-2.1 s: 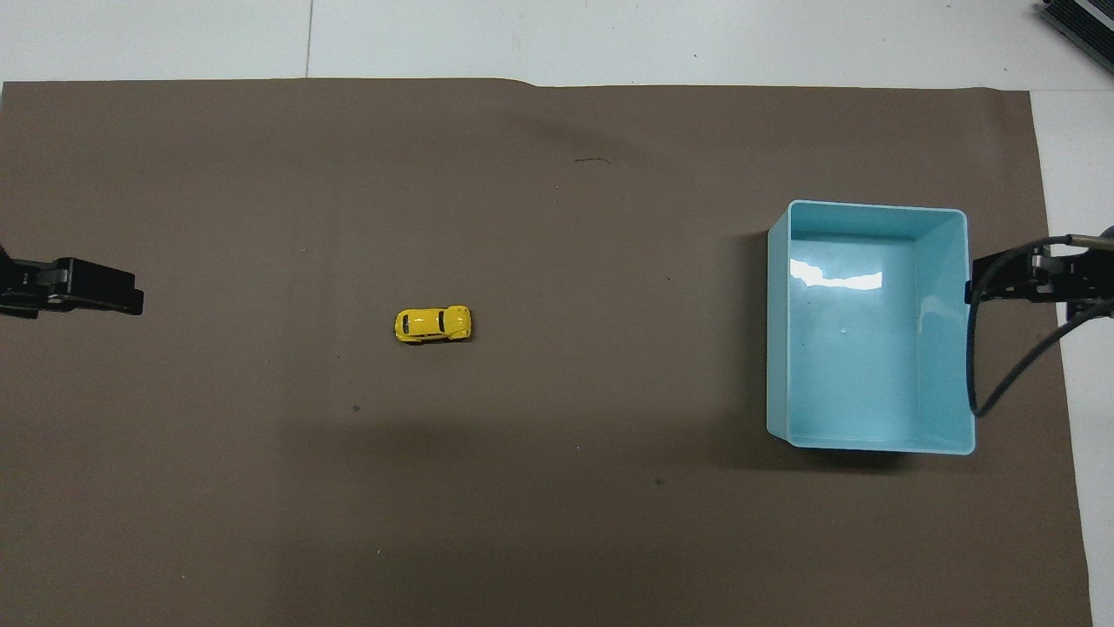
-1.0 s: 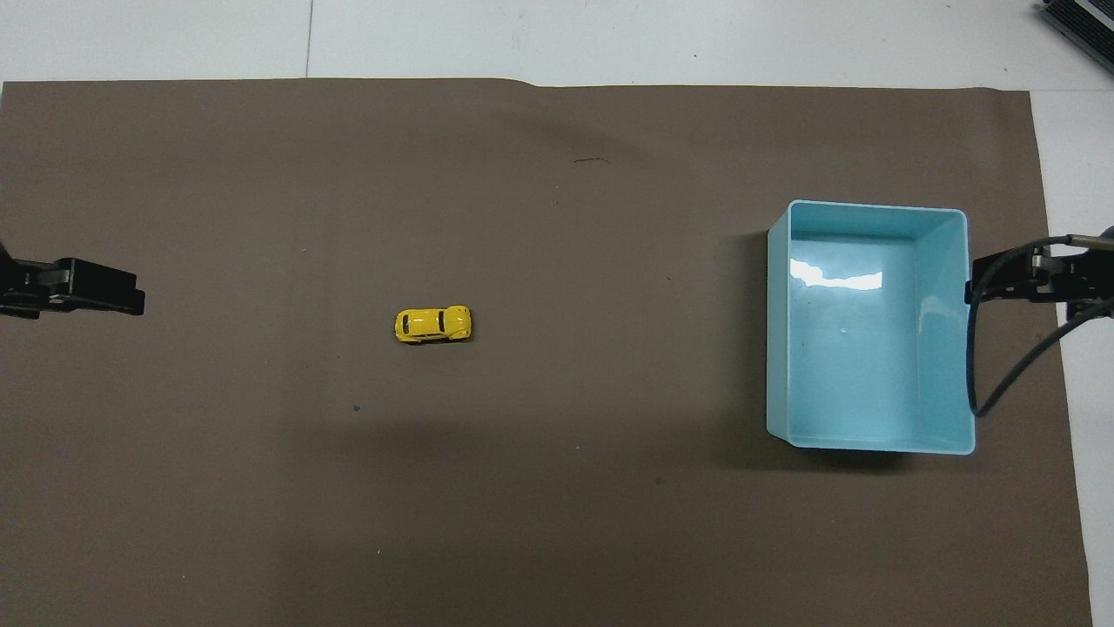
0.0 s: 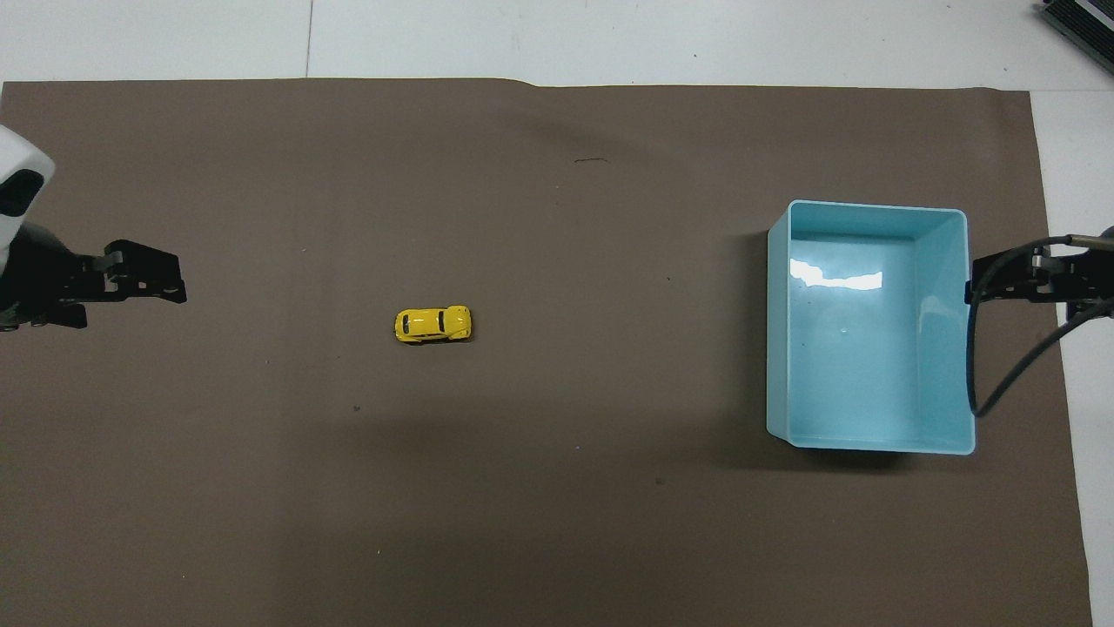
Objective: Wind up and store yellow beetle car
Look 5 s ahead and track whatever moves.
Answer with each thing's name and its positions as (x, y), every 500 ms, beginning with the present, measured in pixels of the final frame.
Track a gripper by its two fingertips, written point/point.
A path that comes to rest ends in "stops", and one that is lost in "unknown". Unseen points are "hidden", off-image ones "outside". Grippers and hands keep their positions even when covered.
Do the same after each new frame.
yellow beetle toy car: (433, 324) (433, 324) (433, 324) (433, 324) (434, 324) (435, 327) (428, 336) (373, 331) (338, 327) (421, 320) (657, 295)
robot's left gripper: (220, 267)/(141, 317) (253, 251)/(211, 330) (311, 243)/(309, 320) (422, 290)/(426, 353) (433, 306)/(442, 366) (440, 317)/(442, 347) (427, 317)/(428, 346) (371, 314)/(374, 342) (334, 307)/(337, 339) (316, 270)/(324, 330) (309, 231)/(318, 295)

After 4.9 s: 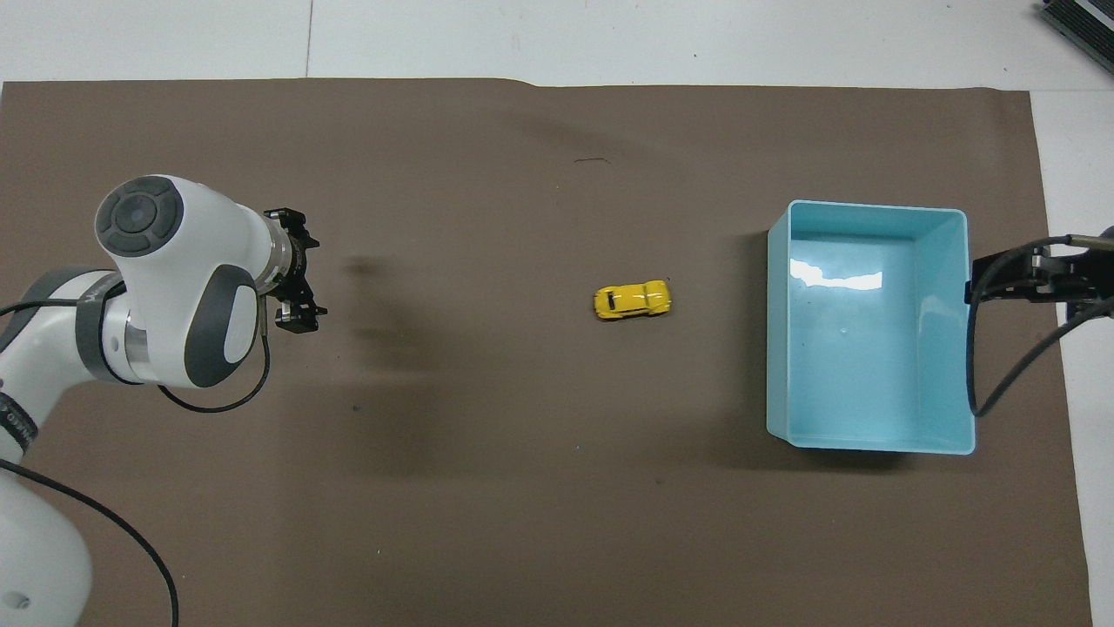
yellow beetle toy car: (632, 300) (715, 286) (715, 286) (715, 286) (715, 286) (715, 286) (715, 286) (715, 286) (715, 286) (717, 282) (725, 277)
robot's left gripper: (312, 247)/(320, 309) (299, 192)/(309, 260) (278, 166)/(277, 242) (278, 166)/(251, 239) (256, 187)/(202, 247) (237, 216)/(166, 261) (214, 257)/(130, 270) (193, 246)/(104, 255) (180, 247)/(87, 255) (140, 290)/(38, 299) (142, 308)/(40, 316)
robot's right gripper: (1069, 309)/(973, 294) (1055, 316)/(960, 302) (987, 316)/(900, 295) (915, 322)/(840, 279) (822, 336)/(770, 275) (777, 325)/(748, 259) (737, 310)/(723, 246) (724, 309)/(714, 250) (719, 307)/(713, 268) (718, 295)/(714, 267) (727, 284)/(721, 254)

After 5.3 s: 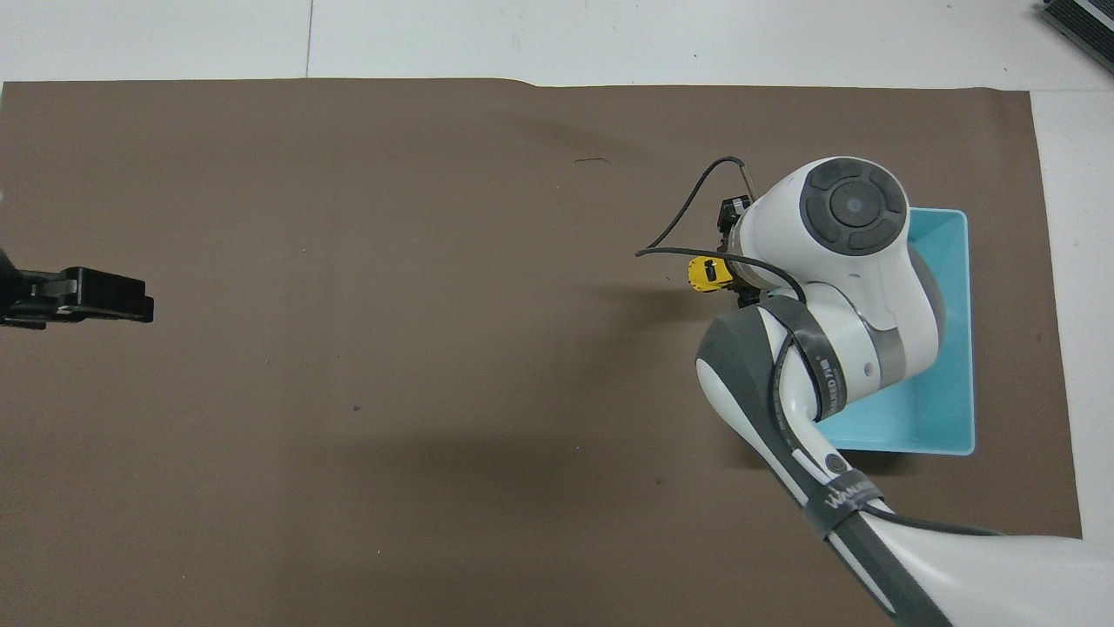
yellow beetle toy car: (729, 273) (766, 289) (816, 309) (865, 323) (877, 333) (870, 350) (846, 363) stops
robot's right gripper: (734, 284)/(725, 253) (758, 297)/(738, 268) (834, 315)/(803, 293) (887, 324)/(851, 313) (902, 334)/(869, 332) (887, 350)/(856, 351) (865, 365)/(828, 366) (903, 343)/(840, 344) (974, 318)/(901, 315) (1032, 314)/(947, 302) (1028, 315)/(934, 295)

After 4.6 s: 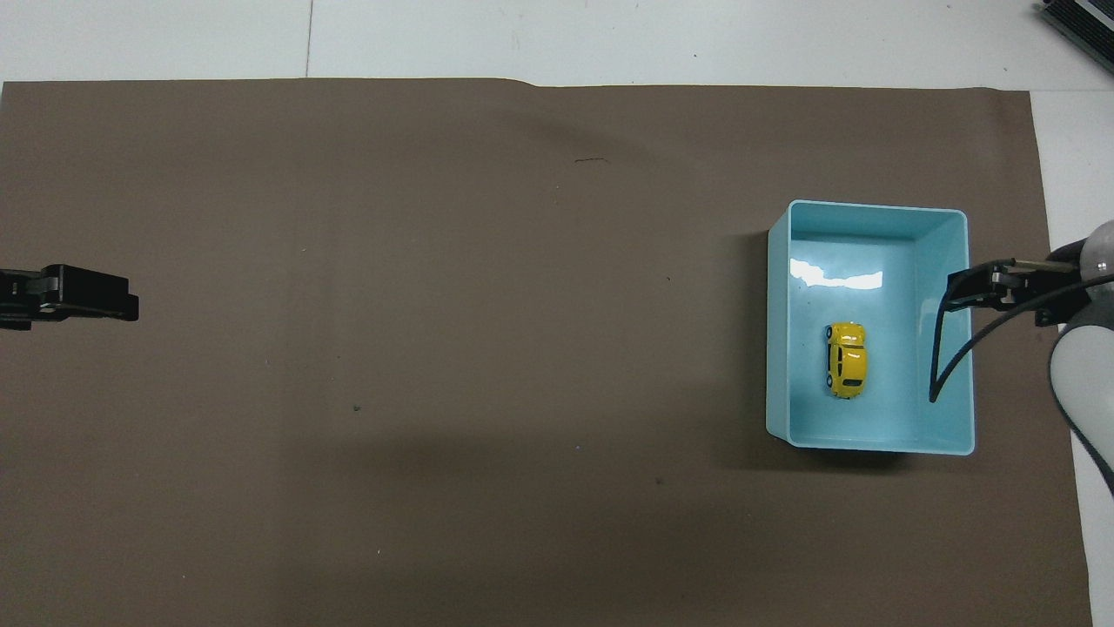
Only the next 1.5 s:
robot's right gripper: (1041, 315)/(954, 302) (1013, 316)/(919, 296) (1058, 314)/(956, 301) (1076, 315)/(972, 302)

